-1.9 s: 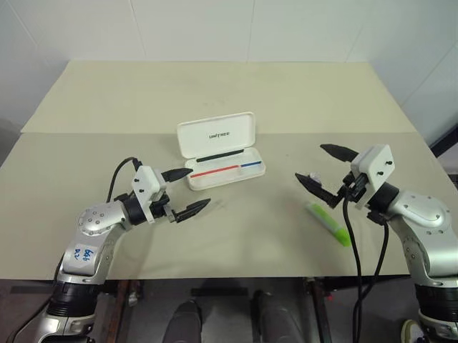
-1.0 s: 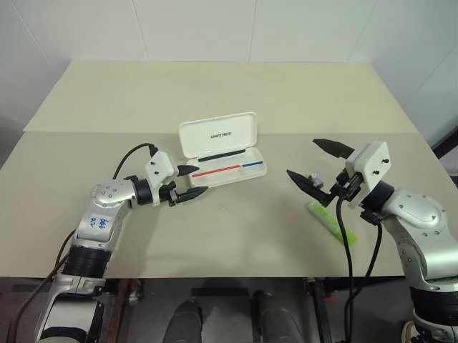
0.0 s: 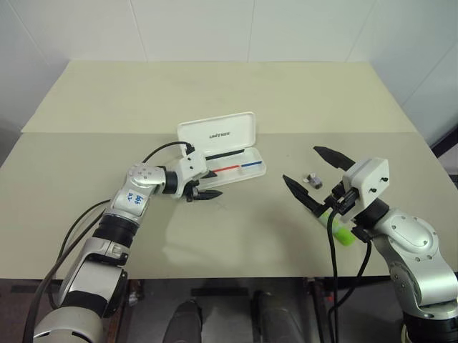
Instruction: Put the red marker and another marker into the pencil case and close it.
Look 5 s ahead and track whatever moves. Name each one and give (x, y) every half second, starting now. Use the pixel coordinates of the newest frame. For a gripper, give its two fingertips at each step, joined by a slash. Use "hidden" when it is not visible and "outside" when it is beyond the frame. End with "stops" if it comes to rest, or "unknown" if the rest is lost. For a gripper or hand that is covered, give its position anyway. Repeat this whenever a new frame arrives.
white pencil case: (221, 151) (221, 154) (219, 171) (212, 188) stops
red-capped black marker: hidden hidden hidden (135, 202) (135, 202) (135, 202) (135, 202) (135, 202) (133, 202) (131, 203) (122, 197)
left gripper: (218, 175)/(223, 193) (214, 183)/(216, 189) (206, 201)/(209, 208) (199, 220)/(200, 230) (204, 214)/(204, 241) (176, 198)/(185, 232) (150, 193)/(166, 216) (123, 187)/(148, 200) (126, 192)/(146, 201) (126, 197)/(140, 204) (120, 196)/(130, 200)
right gripper: (313, 147)/(283, 175) (305, 159)/(280, 190) (298, 167)/(279, 201) (296, 168)/(278, 202) (292, 167)/(274, 201) (284, 167)/(268, 200) (279, 167)/(264, 200) (274, 167)/(259, 200) (276, 165)/(260, 199) (279, 163)/(262, 196) (280, 160)/(262, 193)

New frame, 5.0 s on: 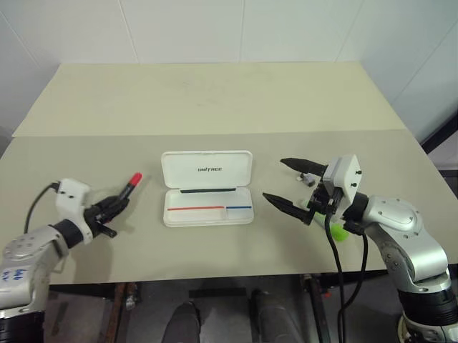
red-capped black marker: (122, 197) (145, 204) (190, 202) (207, 196) (208, 199) (208, 200) (208, 200) (208, 200) (206, 200) stops
green highlighter: (328, 223) (328, 223) (328, 223) (328, 223) (328, 223) (328, 223) (328, 223) (328, 223) (323, 218) (292, 206) (241, 208)
left gripper: (120, 196)/(130, 200) (144, 200)/(149, 211) (187, 198)/(188, 208) (205, 192)/(206, 202) (211, 183)/(214, 206) (211, 187)/(212, 222) (200, 183)/(202, 224) (193, 177)/(196, 220) (190, 175)/(192, 218) (176, 182)/(177, 224) (157, 191)/(158, 231)
right gripper: (280, 160)/(262, 193) (276, 162)/(258, 195) (287, 168)/(268, 199) (293, 169)/(272, 201) (294, 168)/(273, 200) (302, 169)/(280, 199) (332, 195)/(309, 218) (345, 217)/(325, 235) (337, 221)/(324, 233) (304, 208)/(296, 218) (253, 205)/(250, 217)

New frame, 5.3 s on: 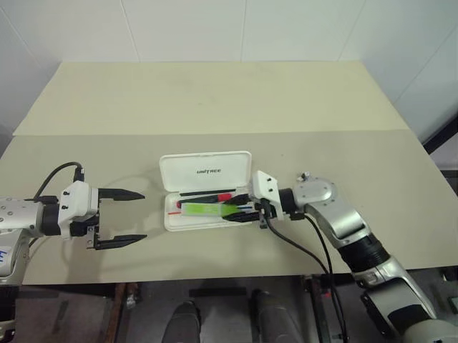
green highlighter: (210, 209) (199, 213) (192, 217) (192, 218) stops
small gray correction tape: (306, 179) (306, 179) (306, 179) hidden hidden hidden (306, 178) (307, 175) (274, 191) (246, 208) (240, 213)
left gripper: (145, 197)/(147, 236) (147, 196)/(150, 234) (149, 194)/(153, 232) (152, 194)/(156, 232) (154, 193)/(159, 231) (160, 193)/(166, 229) (167, 192)/(173, 228) (171, 188)/(177, 224) (175, 185)/(180, 222) (176, 184)/(183, 221) (177, 183)/(184, 220)
right gripper: (223, 203)/(222, 217) (211, 205)/(211, 220) (203, 208)/(204, 222) (207, 196)/(208, 218) (210, 185)/(211, 214) (268, 172)/(258, 197) (311, 169)/(295, 183) (306, 169)/(296, 176) (271, 186)/(266, 194) (242, 203)/(239, 212) (236, 195)/(234, 212)

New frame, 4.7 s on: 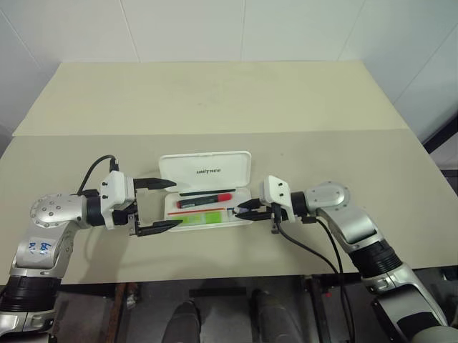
white pencil case: (207, 190) (207, 190) (207, 190) (207, 190) (207, 190) (207, 190) (210, 191) (212, 199) (213, 206) stops
left gripper: (177, 184)/(183, 221) (177, 183)/(184, 220) (178, 182)/(185, 218) (178, 195)/(179, 207) (159, 175)/(160, 179) (131, 138)/(135, 141) (166, 147)/(169, 150) (178, 160)/(181, 164) (194, 198)/(195, 202) (202, 209)/(203, 213) (184, 182)/(186, 188)
right gripper: (237, 206)/(235, 215) (236, 188)/(233, 210) (234, 169)/(231, 204) (274, 171)/(266, 206) (282, 174)/(274, 211) (283, 174)/(274, 208) (279, 171)/(269, 206) (279, 168)/(267, 203) (279, 166)/(266, 200) (279, 164)/(265, 197) (279, 162)/(265, 195)

